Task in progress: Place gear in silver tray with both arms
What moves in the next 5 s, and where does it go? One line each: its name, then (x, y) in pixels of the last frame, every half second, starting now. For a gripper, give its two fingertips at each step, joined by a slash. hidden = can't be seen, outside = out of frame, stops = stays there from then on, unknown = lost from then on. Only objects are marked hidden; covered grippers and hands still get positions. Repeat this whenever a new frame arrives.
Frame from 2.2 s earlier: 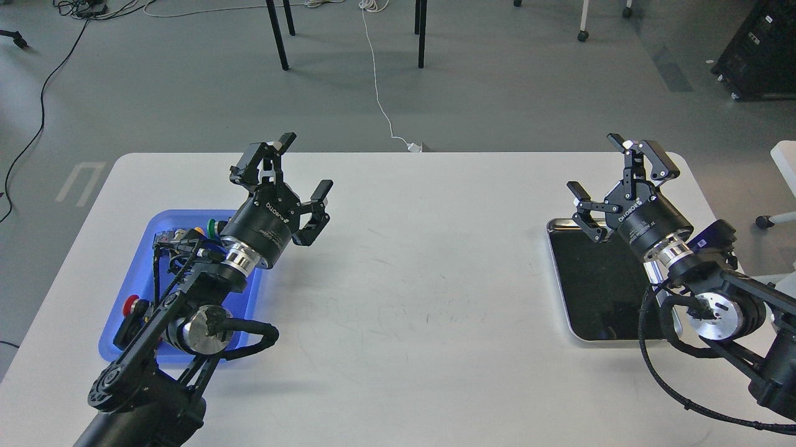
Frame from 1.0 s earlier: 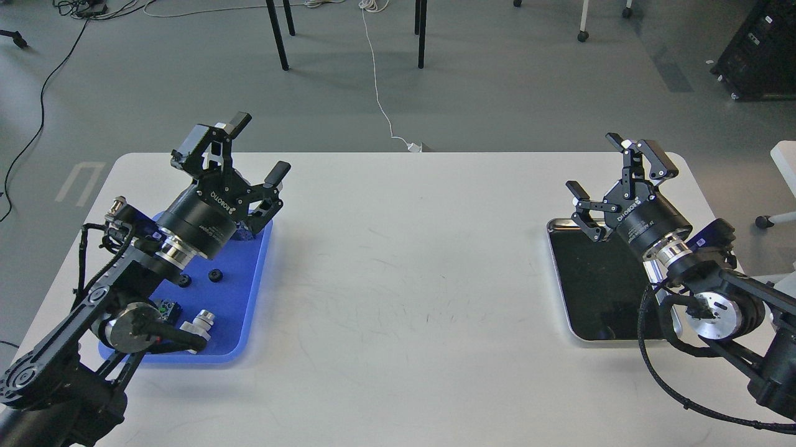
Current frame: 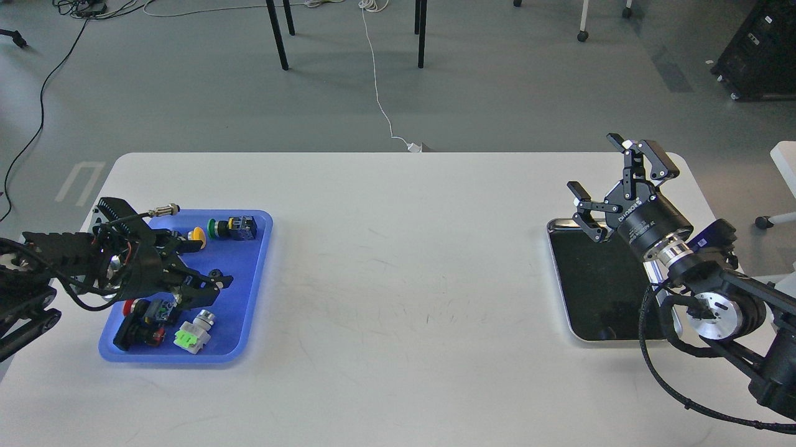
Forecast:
small black gear: (215, 276) (215, 276) (215, 276) (215, 276) (216, 275) (223, 269) (249, 238) (349, 220) (418, 250) (472, 282) (457, 285)
robot's left gripper: (229, 279)/(200, 248) (225, 283)/(200, 259) (226, 289)/(205, 269) (223, 285)/(204, 267) (222, 281)/(213, 272) (220, 271)/(215, 266) (249, 236)/(244, 230) (352, 219)/(347, 211) (447, 270)/(444, 261) (481, 282)/(477, 274) (443, 279)/(438, 272)
robot's right gripper: (610, 136)/(573, 180) (615, 134)/(578, 178) (615, 134)/(578, 178) (616, 134)/(578, 178) (624, 132)/(586, 176) (625, 132)/(587, 177) (624, 131)/(586, 176) (626, 131)/(588, 176) (639, 94)/(597, 141) (620, 15)/(584, 74) (613, 11)/(580, 70)

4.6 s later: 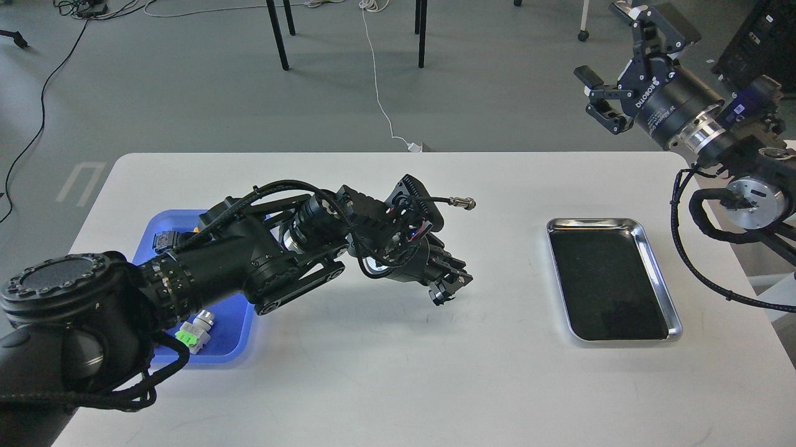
small black gear: (464, 281) (454, 287) (444, 293) (438, 297) stops
robot's left gripper: (468, 279)/(464, 271) (440, 281)/(435, 274) (450, 289)/(445, 280) (447, 301)/(440, 287) (481, 280)/(455, 242) (428, 130)/(427, 168) (282, 98)/(318, 139) (261, 106)/(298, 150) (259, 100)/(301, 144) (256, 96)/(300, 140) (253, 99)/(298, 143)
robot's right gripper: (612, 6)/(579, 66) (613, 12)/(581, 72) (613, 14)/(581, 73) (611, 19)/(580, 78) (616, 21)/(584, 79) (609, 52)/(580, 107) (535, 145)/(538, 188) (453, 260)/(481, 232) (430, 304)/(447, 264) (422, 322)/(435, 283) (427, 322)/(438, 287)

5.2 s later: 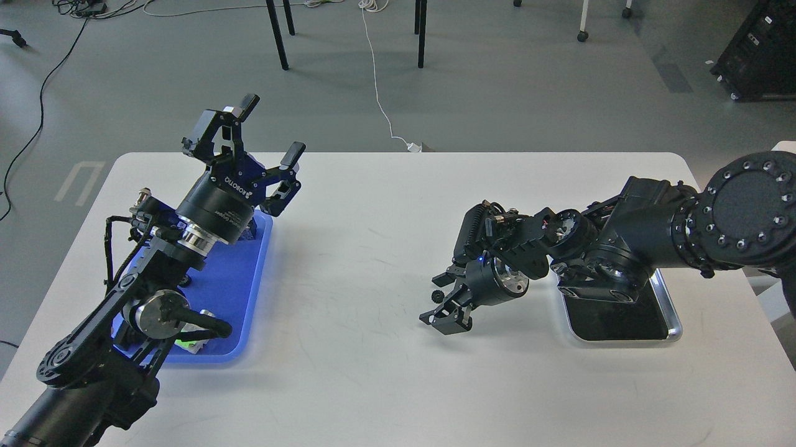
small black gear: (438, 297) (438, 297) (437, 297) (437, 298) (453, 274) (510, 225) (586, 219) (629, 231) (642, 240) (637, 244) (626, 257)
robot's left gripper: (254, 100)/(298, 143) (252, 100)/(297, 144) (253, 104)/(298, 147) (253, 104)/(298, 148) (254, 102)/(299, 145) (263, 103)/(308, 146) (267, 103)/(313, 146) (271, 103)/(317, 146) (278, 104)/(324, 147) stops
robot's right gripper: (426, 320)/(437, 287) (429, 320)/(439, 290) (432, 315)/(441, 290) (434, 306)/(437, 299) (446, 280)/(449, 273) (514, 217)/(518, 211) (590, 214)/(596, 209) (620, 237)/(626, 232) (652, 245)/(659, 240) (643, 249)/(649, 243) (619, 268)/(626, 261)

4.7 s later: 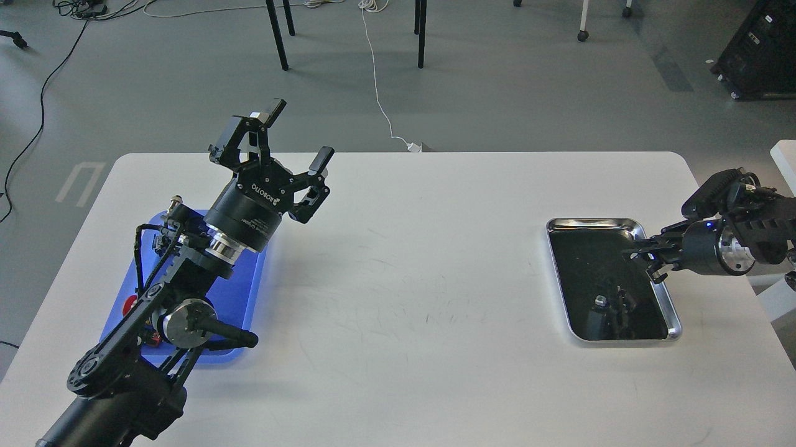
small black gear: (632, 250) (621, 264) (616, 273) (616, 276) (616, 276) (616, 276) (616, 276) hidden hidden hidden hidden
robot's left gripper: (281, 105)/(327, 148) (279, 108)/(325, 151) (278, 108)/(324, 151) (277, 119)/(323, 161) (262, 129)/(306, 169) (262, 137)/(304, 176) (228, 123)/(267, 164) (216, 162)/(203, 179) (221, 246)/(186, 225) (195, 278)/(162, 252) (196, 290)/(170, 269)
robot's right gripper: (626, 257)/(633, 251) (614, 270)/(627, 257) (598, 248)/(631, 224) (559, 121)/(575, 150) (601, 122)/(571, 167) (599, 122)/(566, 169) (586, 135)/(554, 181) (572, 142)/(543, 188) (567, 152)/(539, 197) stops

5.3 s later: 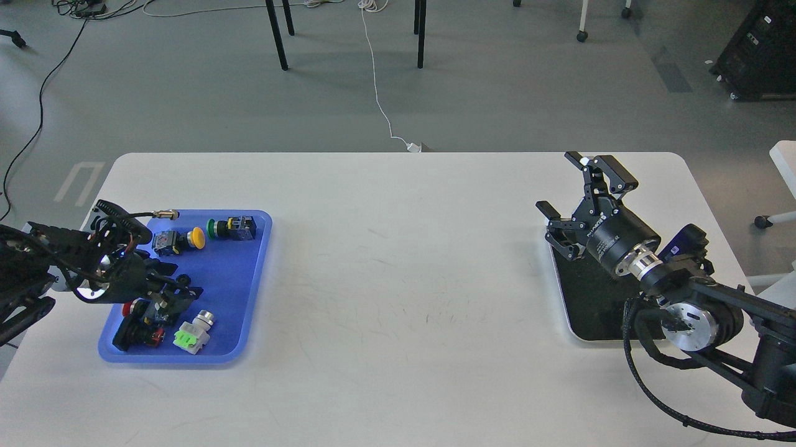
small black gear: (184, 281) (188, 281) (231, 257) (354, 232) (441, 276) (431, 283) (430, 289) (442, 300) stops
robot's left gripper: (199, 292)/(176, 273) (191, 286)/(186, 282) (227, 247)/(222, 243) (365, 240)/(362, 233) (466, 288)/(463, 281) (446, 290)/(443, 284) (432, 291)/(429, 285) (449, 305)/(441, 290) (463, 316)/(443, 274) (462, 221)/(436, 230) (292, 114)/(323, 157)
robot's right gripper: (568, 154)/(540, 199) (570, 154)/(542, 199) (574, 147)/(545, 193) (594, 73)/(561, 125) (573, 1)/(544, 63) (573, 20)/(547, 79) (573, 27)/(548, 85) (580, 32)/(554, 90) (589, 31)/(562, 90) (584, 85)/(567, 136) (559, 150)/(559, 191)

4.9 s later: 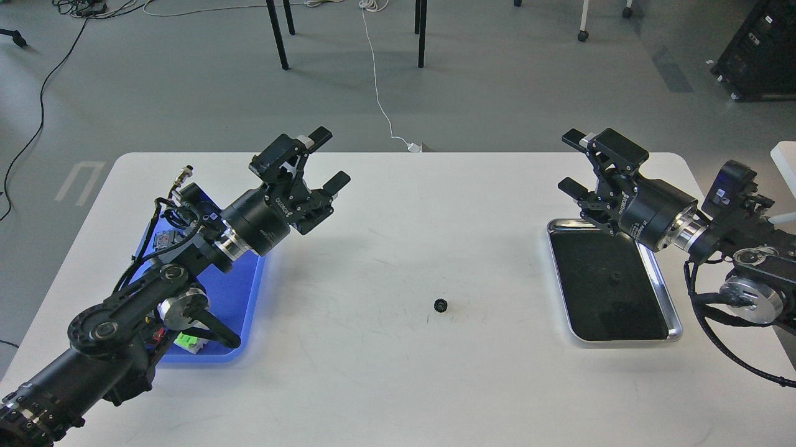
small black gear: (440, 305) (440, 305) (440, 305) (440, 305) (440, 305) (440, 305) (440, 305) (439, 303) (481, 245) (594, 270) (613, 294)
robot's left gripper: (327, 134)/(346, 176) (242, 91)/(282, 133) (243, 93)/(285, 134) (239, 88)/(281, 129) (239, 90)/(284, 131) (248, 93)/(292, 133) (247, 92)/(291, 133) (248, 91)/(292, 132) (247, 88)/(293, 129) (251, 97)/(297, 138) (261, 102)/(306, 143)
robot's right gripper: (566, 135)/(561, 179) (531, 200)/(551, 220) (468, 246)/(499, 230) (434, 305)/(454, 265) (434, 327)/(448, 288) (434, 328)/(444, 299) (434, 315)/(441, 298) (437, 311)/(439, 305) (476, 247)/(479, 241) (603, 274)/(607, 269) (609, 298)/(615, 290)

